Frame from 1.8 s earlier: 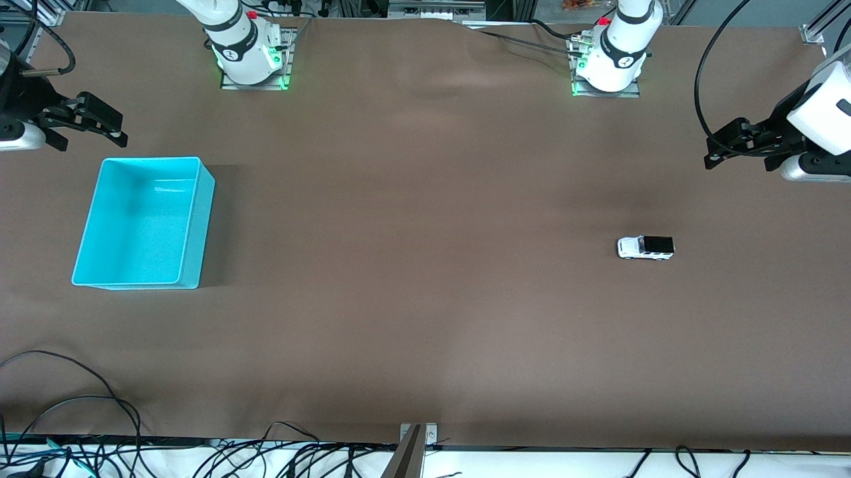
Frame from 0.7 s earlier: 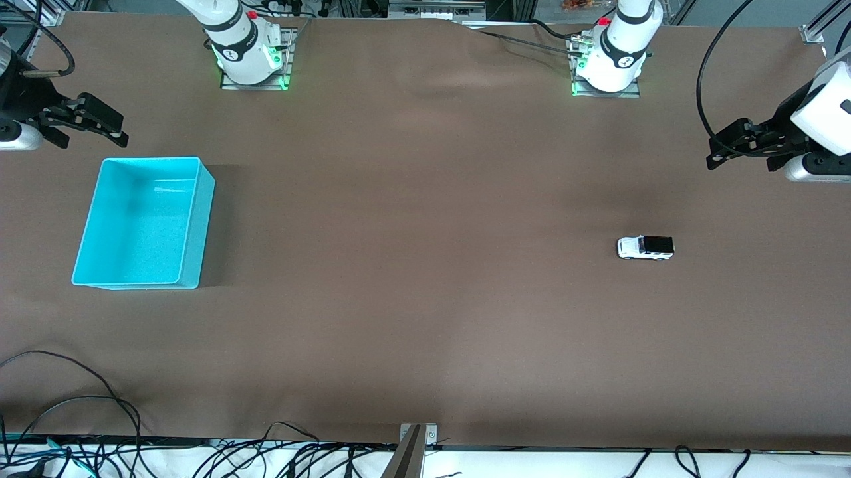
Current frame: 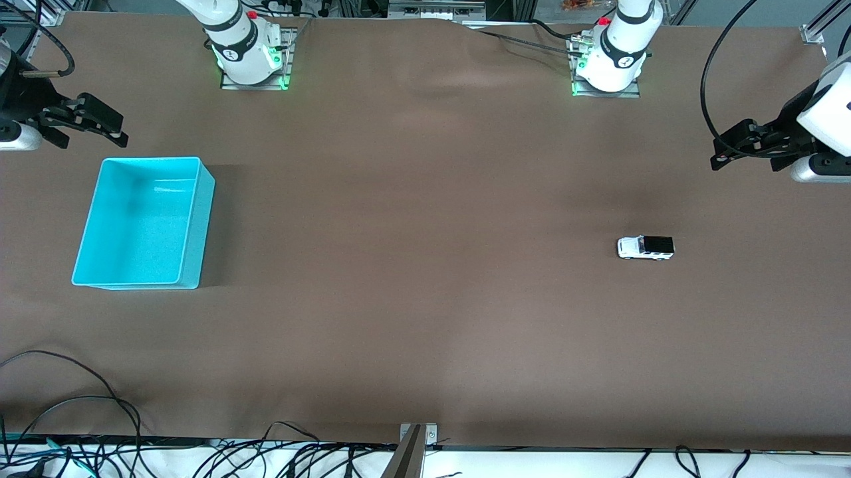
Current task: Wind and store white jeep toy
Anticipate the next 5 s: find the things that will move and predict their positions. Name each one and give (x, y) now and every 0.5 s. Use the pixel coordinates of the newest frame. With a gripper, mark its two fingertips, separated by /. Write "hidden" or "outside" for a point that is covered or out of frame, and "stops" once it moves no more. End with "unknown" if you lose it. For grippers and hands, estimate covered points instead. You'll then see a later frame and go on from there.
robot's left gripper: (715, 164)/(770, 165) (715, 164)/(770, 165) (715, 164)/(770, 165) (715, 164)/(770, 165) (715, 164)/(770, 165) (714, 167)/(769, 167) (700, 183)/(752, 183) (698, 186)/(748, 200) (703, 190)/(745, 221) (693, 201)/(717, 242) (689, 224)/(702, 264)

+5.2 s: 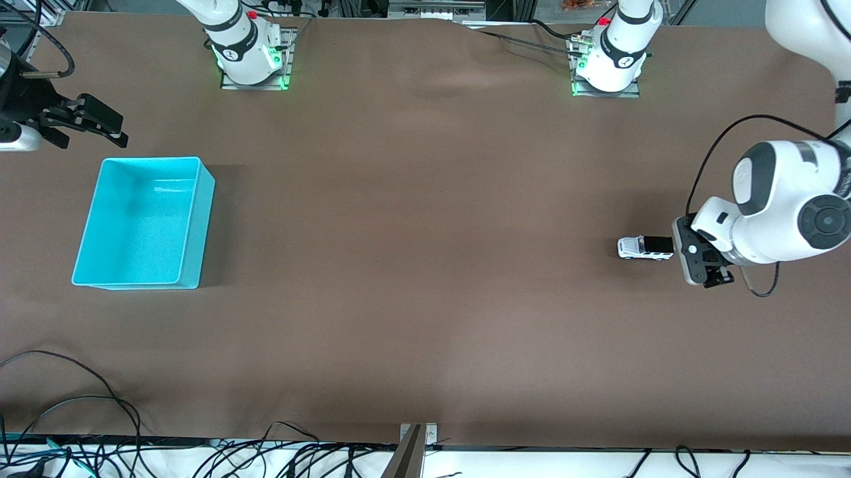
white toy jeep with black roof: (646, 247) (646, 247) (646, 247) (646, 246) (649, 244) (661, 244) (674, 244) (688, 245) (708, 245) (720, 246) (728, 246)
robot's left gripper: (685, 233)/(695, 272) (659, 230)/(663, 266) (659, 228)/(658, 263) (650, 227)/(650, 260) (649, 237)/(648, 255) (655, 237)/(655, 255) (673, 235)/(675, 253) (692, 235)/(693, 253) (710, 236)/(711, 254) (721, 237)/(723, 255) (734, 237)/(735, 255)

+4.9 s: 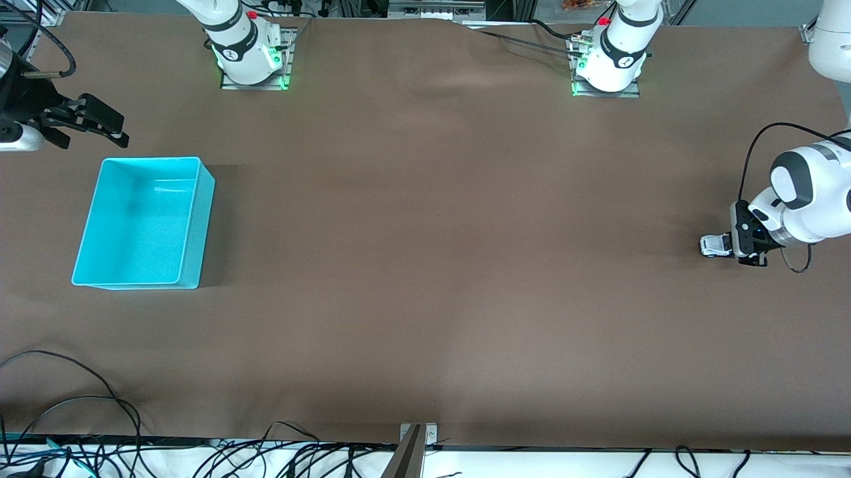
white toy jeep with black roof: (729, 246) (725, 246) (722, 246) (698, 244) (631, 241) (557, 238) (470, 235) (380, 231) (306, 228) (259, 226) (248, 226)
robot's left gripper: (730, 237)/(732, 255) (737, 237)/(738, 255) (744, 229)/(747, 259) (759, 227)/(763, 263) (749, 223)/(761, 261) (708, 216)/(731, 251) (676, 196)/(716, 222) (684, 184)/(734, 201) (690, 195)/(742, 206) (693, 195)/(744, 204) (691, 187)/(741, 197)
robot's right gripper: (70, 144)/(124, 143) (73, 149)/(126, 148) (74, 150)/(127, 150) (86, 157)/(136, 156) (117, 171)/(165, 169) (144, 183)/(189, 182) (168, 190)/(211, 190) (185, 196)/(226, 196) (196, 202)/(234, 208) (214, 207)/(246, 217) (229, 211)/(247, 236)

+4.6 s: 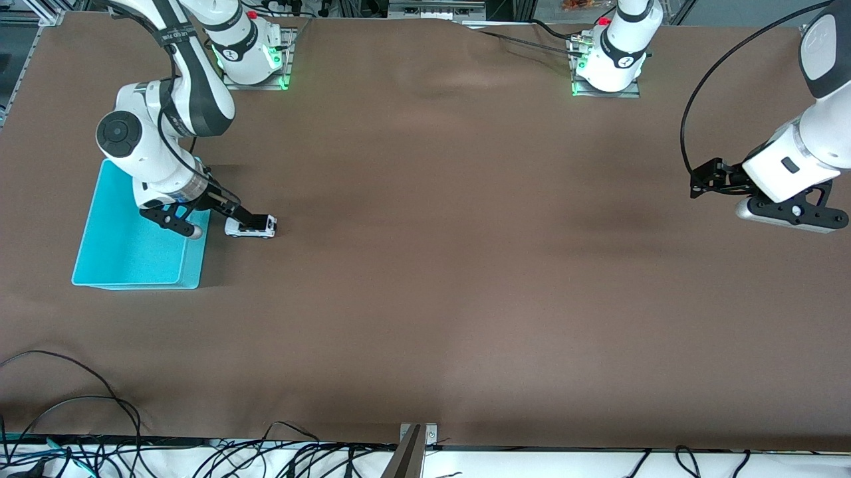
white toy jeep with black roof: (250, 226) (247, 226) (245, 226) (242, 227) (237, 229) (224, 223) (210, 211) (159, 208) (125, 201) (129, 200) (140, 201)
robot's left gripper: (695, 192)/(746, 202) (689, 185)/(739, 195) (695, 177)/(744, 186) (699, 176)/(750, 185) (701, 179)/(752, 186) (701, 180)/(753, 186) (718, 175)/(771, 181) (725, 177)/(779, 183) (723, 174)/(777, 179) (727, 172)/(782, 177) (729, 171)/(785, 177)
robot's right gripper: (215, 208)/(246, 222) (231, 210)/(247, 237) (239, 205)/(247, 234) (245, 205)/(251, 235) (244, 216)/(248, 236) (230, 215)/(233, 232) (216, 199)/(222, 216) (160, 195)/(173, 208) (114, 185)/(132, 193) (135, 190)/(152, 198) (138, 191)/(160, 200)

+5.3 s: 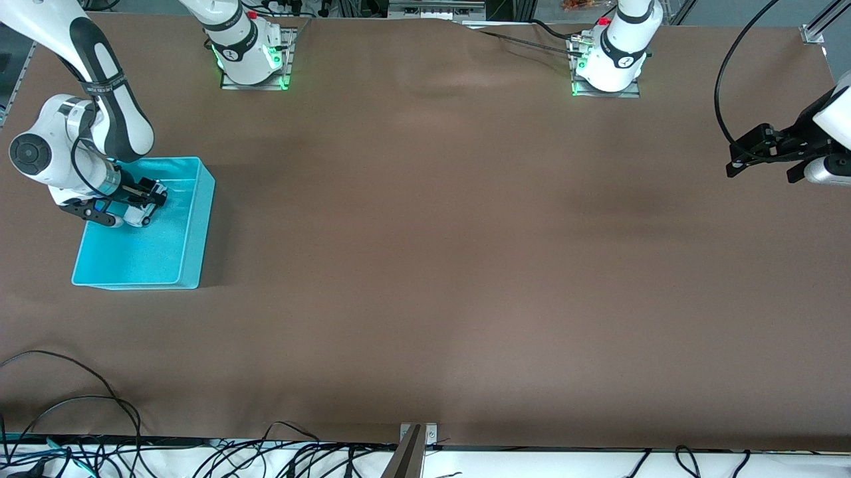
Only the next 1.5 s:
robot's right gripper: (130, 189)/(162, 201) (108, 179)/(144, 190) (76, 154)/(120, 164) (102, 153)/(150, 157)

